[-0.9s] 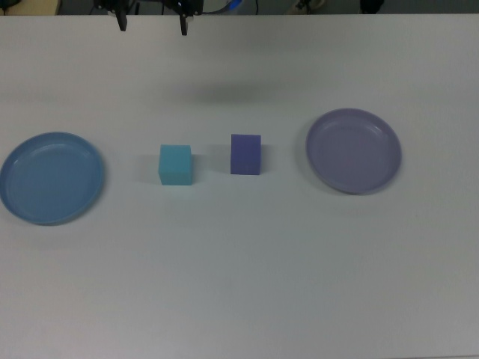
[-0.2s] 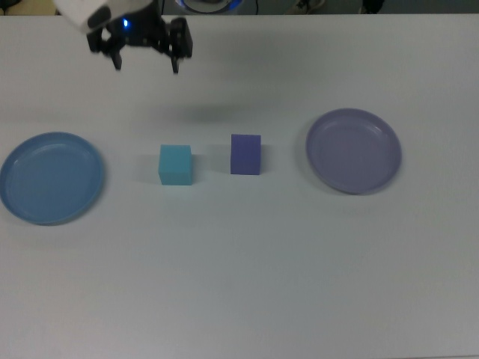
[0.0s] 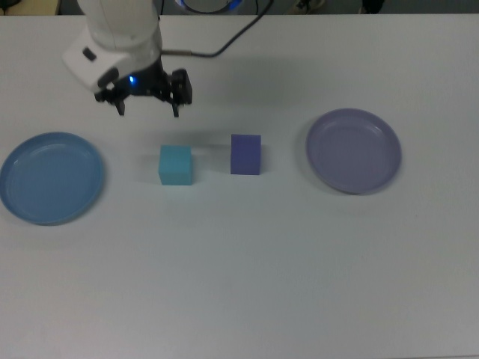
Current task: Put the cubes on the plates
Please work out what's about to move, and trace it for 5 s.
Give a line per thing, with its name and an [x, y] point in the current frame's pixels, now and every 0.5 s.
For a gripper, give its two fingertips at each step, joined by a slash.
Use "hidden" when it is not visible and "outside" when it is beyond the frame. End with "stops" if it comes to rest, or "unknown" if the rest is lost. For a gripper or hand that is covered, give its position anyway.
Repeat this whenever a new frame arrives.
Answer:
light blue cube: [176, 165] [176, 165] [176, 165] [145, 165] [66, 160] [47, 176] [67, 184] [71, 185] stops
gripper: [126, 110]/[175, 112] [145, 141]/[189, 143] [158, 164]/[197, 169] [142, 164]/[171, 169] [54, 158]/[81, 169] [38, 168]/[67, 181] [59, 176]/[100, 194] [177, 155]/[223, 165] [233, 147]/[276, 149] [220, 145]/[258, 148] [241, 144]/[268, 145]

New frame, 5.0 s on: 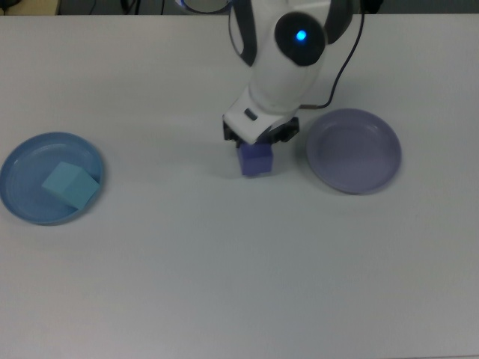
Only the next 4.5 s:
purple cube: [254, 156] [337, 129] [348, 132] stops
gripper: [241, 144]/[268, 145] [318, 120]/[344, 116] [344, 121]/[372, 116] [334, 84]/[376, 81] [227, 21]/[281, 25] [143, 17]/[197, 28] [138, 26]/[193, 38] [131, 36]/[186, 49] [125, 38]/[180, 48] [126, 39]/[181, 48]

